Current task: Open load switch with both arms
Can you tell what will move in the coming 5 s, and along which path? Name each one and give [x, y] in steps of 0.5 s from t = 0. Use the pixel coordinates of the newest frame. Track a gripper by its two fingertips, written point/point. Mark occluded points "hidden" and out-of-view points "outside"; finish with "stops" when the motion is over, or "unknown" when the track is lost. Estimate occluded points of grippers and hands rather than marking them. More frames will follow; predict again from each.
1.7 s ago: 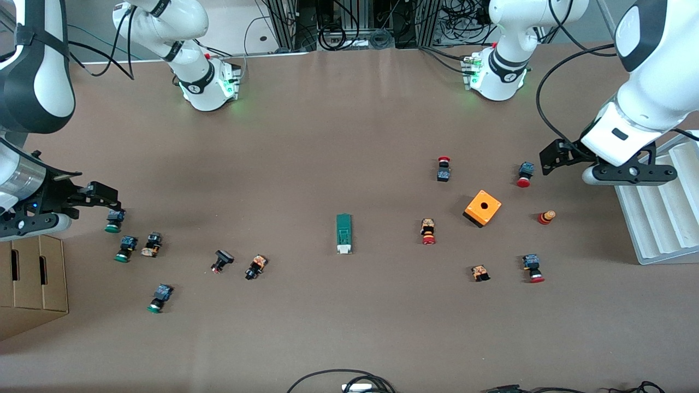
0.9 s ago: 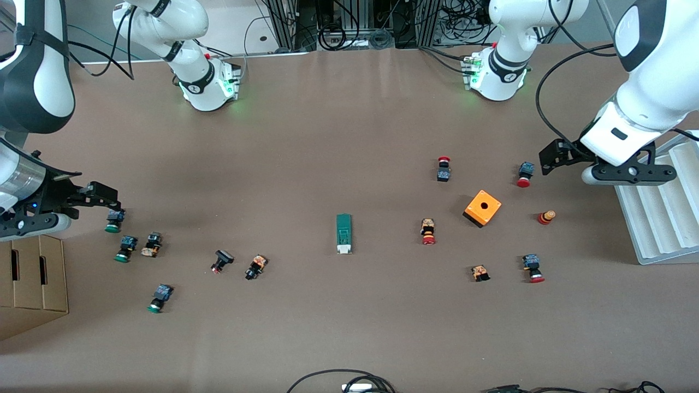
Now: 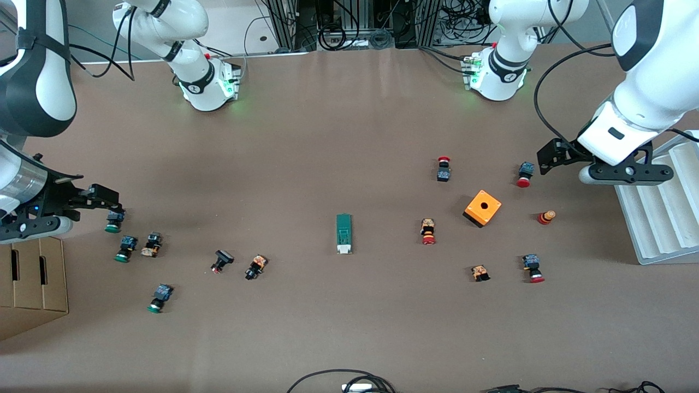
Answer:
robot's left gripper: [544, 171]/[588, 171] [537, 169]/[580, 171] [505, 165]/[548, 165] [455, 158]/[496, 155] [412, 157]/[451, 153] [375, 158]/[412, 153] [351, 165]/[387, 158] [331, 182]/[364, 175] [326, 200]/[357, 196] [323, 207]/[352, 204] [328, 216]/[356, 214]
robot's right gripper: [81, 218]/[119, 211] [91, 223]/[128, 216] [109, 232]/[145, 224] [124, 243]/[159, 235] [133, 246]/[168, 237] [144, 246]/[178, 237] [149, 250]/[183, 243] [148, 251]/[182, 244] [157, 253]/[189, 245] [176, 258]/[208, 249] [167, 263]/[198, 250]

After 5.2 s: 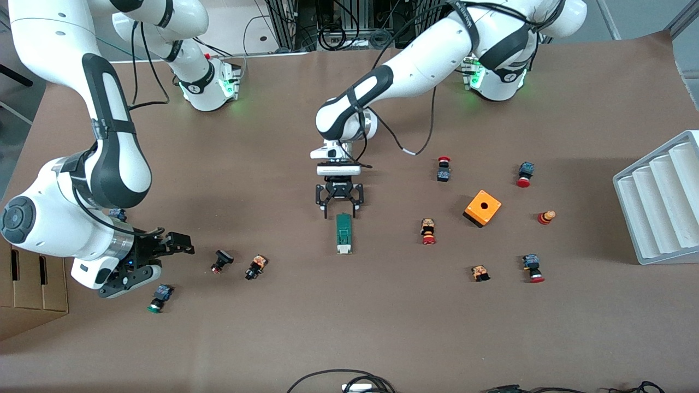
robot's right gripper: [162, 265]/[193, 252] [183, 257]/[214, 253] [183, 258]/[214, 254] [230, 262]/[262, 251] [235, 263]/[266, 249] [256, 270]/[282, 251] [271, 275]/[294, 250] [306, 269]/[323, 241] [318, 269]/[332, 241] [330, 269]/[341, 241] [330, 270]/[339, 242]

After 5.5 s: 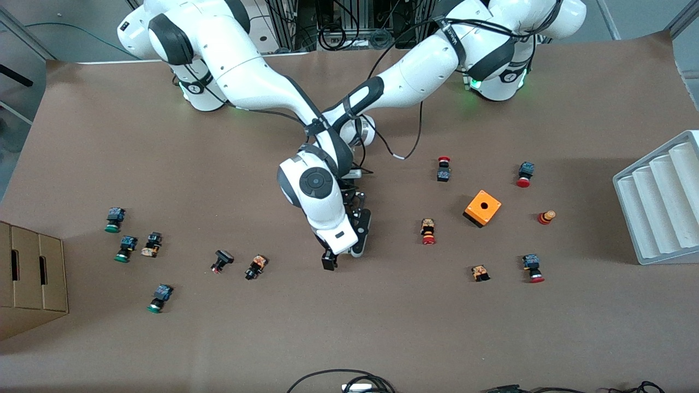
robot's right gripper: [335, 266]/[342, 239] [338, 264]/[345, 237] [344, 260]/[349, 234] [345, 260]/[351, 234] stops

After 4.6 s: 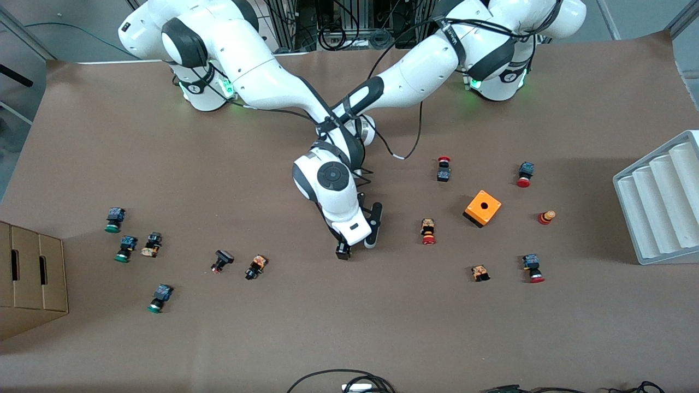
robot's right gripper: [348, 256]/[353, 236] [349, 256]/[352, 236] [349, 256]/[352, 236] [349, 256]/[352, 236] [348, 255]/[351, 237] [348, 255]/[350, 237] [347, 255]/[349, 237] [343, 255]/[345, 236] [340, 255]/[343, 236] stops

